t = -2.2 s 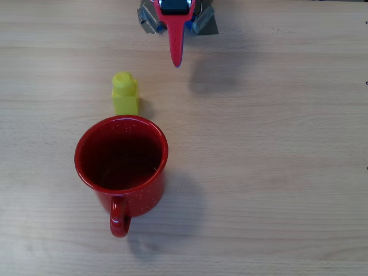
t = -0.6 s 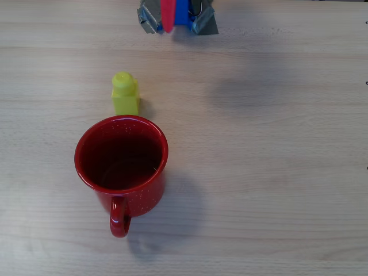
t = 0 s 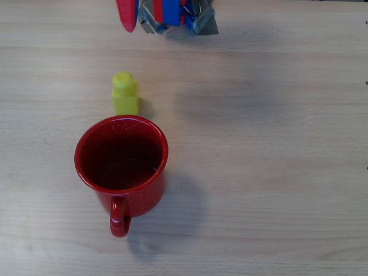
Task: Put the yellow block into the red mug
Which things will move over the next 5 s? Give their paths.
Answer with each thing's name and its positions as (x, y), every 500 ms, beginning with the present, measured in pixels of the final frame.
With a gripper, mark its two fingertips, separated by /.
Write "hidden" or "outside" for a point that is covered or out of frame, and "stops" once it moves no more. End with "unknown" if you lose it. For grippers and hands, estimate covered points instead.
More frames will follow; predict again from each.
yellow block: (125, 94) (125, 94) (125, 94) (125, 94) (125, 94) (125, 94) (125, 87) (123, 63) (120, 38) (120, 37) (122, 90)
red and blue gripper: (129, 30)/(132, 29) (101, 69)/(119, 33) (106, 89)/(122, 46) (112, 107)/(126, 63) (119, 117)/(131, 74) (123, 117)/(131, 83) (124, 105)/(129, 85) (121, 83)/(128, 63) (117, 60)/(126, 41) (117, 61)/(127, 43) (117, 114)/(128, 92)

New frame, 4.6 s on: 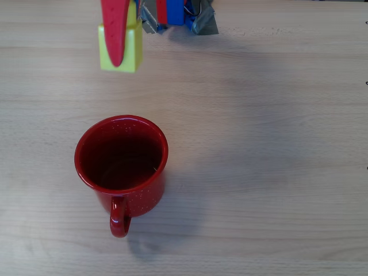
yellow block: (121, 40) (122, 103) (126, 136) (127, 174) stops
red and blue gripper: (117, 64)/(127, 46) (117, 126)/(128, 103) (122, 160)/(131, 135) (104, 184)/(131, 135) (107, 166)/(126, 134) (109, 147)/(120, 133) (109, 111)/(115, 109) (120, 49)/(124, 50) (149, 22)/(152, 26) (172, 46)/(172, 48) (180, 62)/(180, 63)

